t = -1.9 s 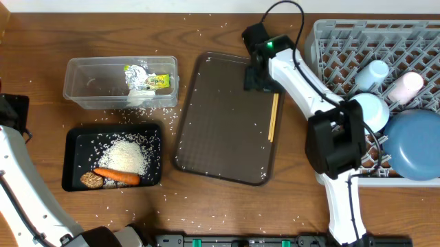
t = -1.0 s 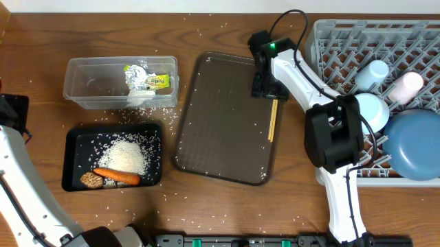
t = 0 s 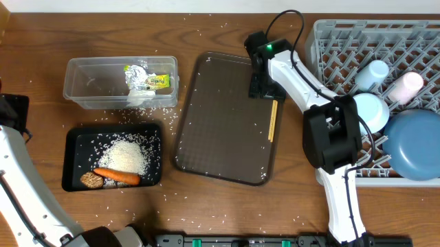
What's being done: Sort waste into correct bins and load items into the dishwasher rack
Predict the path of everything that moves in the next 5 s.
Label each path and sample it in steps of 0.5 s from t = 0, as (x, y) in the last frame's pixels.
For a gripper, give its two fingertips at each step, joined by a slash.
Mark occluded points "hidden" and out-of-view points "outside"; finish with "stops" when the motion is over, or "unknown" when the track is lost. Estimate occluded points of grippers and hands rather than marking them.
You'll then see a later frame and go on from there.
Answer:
wooden chopstick: (272, 105) (268, 105) (270, 105) (270, 105) (270, 105) (270, 105) (267, 104) (262, 103) (265, 103) (309, 65) (351, 51)
robot's right gripper: (259, 97)/(277, 99) (259, 98)/(275, 100) (263, 99)/(280, 100) (256, 97)/(272, 97) (255, 97)/(271, 97) (254, 99)/(271, 100) (256, 99)/(273, 99) (258, 98)/(266, 98) (265, 100)/(265, 100) (327, 43)/(327, 43) (348, 43)/(348, 43)

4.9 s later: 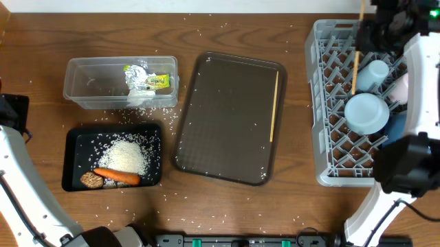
wooden chopstick: (358, 47) (324, 68) (324, 71) stops
wooden chopstick: (274, 106) (274, 106) (274, 106) (274, 106) (274, 106) (276, 100) (279, 90) (285, 81) (299, 78) (314, 75) (325, 73)
robot's right gripper: (356, 41)/(356, 41) (320, 49)/(333, 49) (308, 53)/(326, 54) (260, 83)/(278, 83) (261, 95)/(277, 97) (264, 102)/(278, 103) (272, 104)/(272, 104) (301, 56)/(301, 56) (344, 46)/(344, 46) (322, 53)/(335, 53) (322, 68)/(345, 71)

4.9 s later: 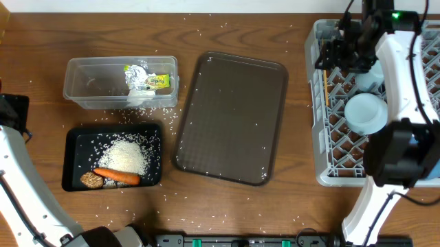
robot's left gripper: (3, 148)/(11, 106) (3, 148)/(11, 106) (4, 148)/(11, 106) (4, 148)/(11, 106) (4, 148)/(11, 106) (4, 148)/(11, 106) (4, 148)/(11, 106) (4, 148)/(11, 106) (4, 148)/(11, 106) (7, 144)/(15, 103) (67, 119)/(87, 88)
robot's right gripper: (318, 66)/(341, 69) (326, 92)/(352, 95) (301, 152)/(336, 159) (291, 132)/(324, 128) (293, 128)/(328, 114) (309, 139)/(347, 129) (317, 142)/(355, 135) (323, 141)/(362, 138) stops

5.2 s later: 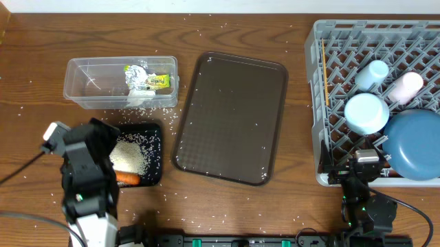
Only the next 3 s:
robot's left gripper: (78, 146)/(99, 116) (88, 139)/(119, 122) (107, 141)/(142, 134) (123, 140)/(158, 138) stops

